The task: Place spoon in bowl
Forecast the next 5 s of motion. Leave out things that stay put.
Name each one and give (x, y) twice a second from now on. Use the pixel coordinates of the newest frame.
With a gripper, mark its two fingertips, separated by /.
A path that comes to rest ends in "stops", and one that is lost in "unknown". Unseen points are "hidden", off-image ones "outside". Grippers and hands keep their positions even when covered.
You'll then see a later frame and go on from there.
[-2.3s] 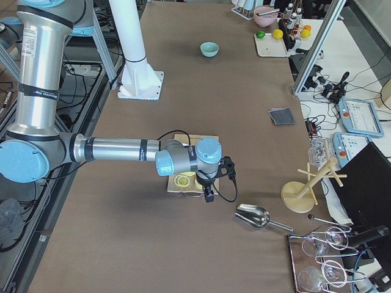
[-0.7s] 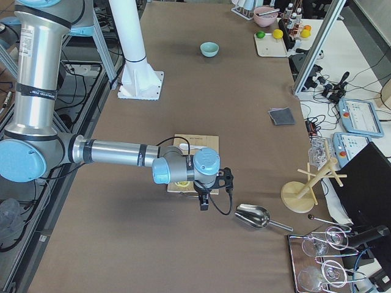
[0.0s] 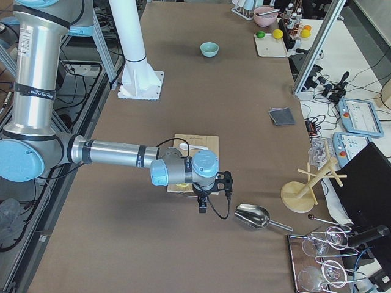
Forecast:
light green bowl: (210, 49) (210, 49) (210, 49) (210, 49) (210, 49) (210, 49) (210, 53) (211, 57) (211, 62) (206, 70) (201, 79)
left gripper: (202, 212)/(202, 206) (203, 212)/(203, 206) (205, 210)/(205, 204) (205, 208)/(205, 202) (203, 206)/(203, 200) (202, 204)/(201, 198) (206, 193)/(205, 187) (211, 182)/(210, 176) (215, 171)/(214, 166) (209, 164)/(208, 159) (202, 157)/(202, 151)
right gripper: outside outside outside outside outside (210, 43)/(210, 40) (210, 47)/(210, 45) (211, 52)/(211, 50) (211, 58)/(211, 56) (206, 66)/(206, 64) (201, 74)/(201, 72)

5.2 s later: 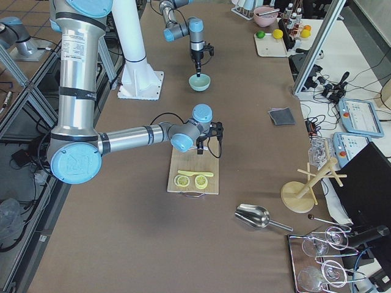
white spoon: (192, 147) (192, 147) (192, 147) (194, 146) (198, 119) (201, 99) (200, 88) (200, 77) hidden hidden hidden
left gripper: (200, 154)/(200, 148) (199, 154)/(199, 148) (197, 154)/(197, 148) (197, 150)/(197, 147) (202, 123)/(202, 120) (204, 102)/(204, 100) (202, 91)/(202, 89) (200, 80)/(200, 77) (204, 89)/(204, 86) (208, 98)/(207, 95) (211, 109)/(210, 105)
right gripper: (199, 77)/(199, 75) (199, 77)/(199, 75) (199, 77)/(199, 76) (200, 76)/(200, 73) (204, 62)/(204, 59) (207, 50)/(207, 47) (208, 44)/(208, 41) (210, 37)/(210, 34) (212, 33)/(212, 30) (214, 29)/(214, 27) (216, 24)/(216, 21)

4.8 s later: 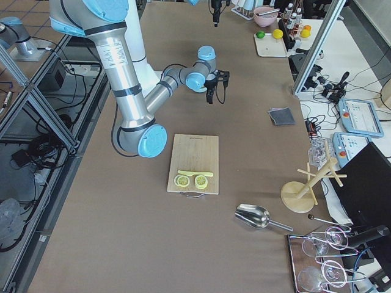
left gripper: (210, 104)/(209, 100) (212, 115)/(212, 111) (211, 144)/(210, 140) (209, 176)/(208, 171) (207, 206)/(206, 200) (207, 207)/(206, 201) (207, 208)/(206, 202) (207, 209)/(206, 202) stops

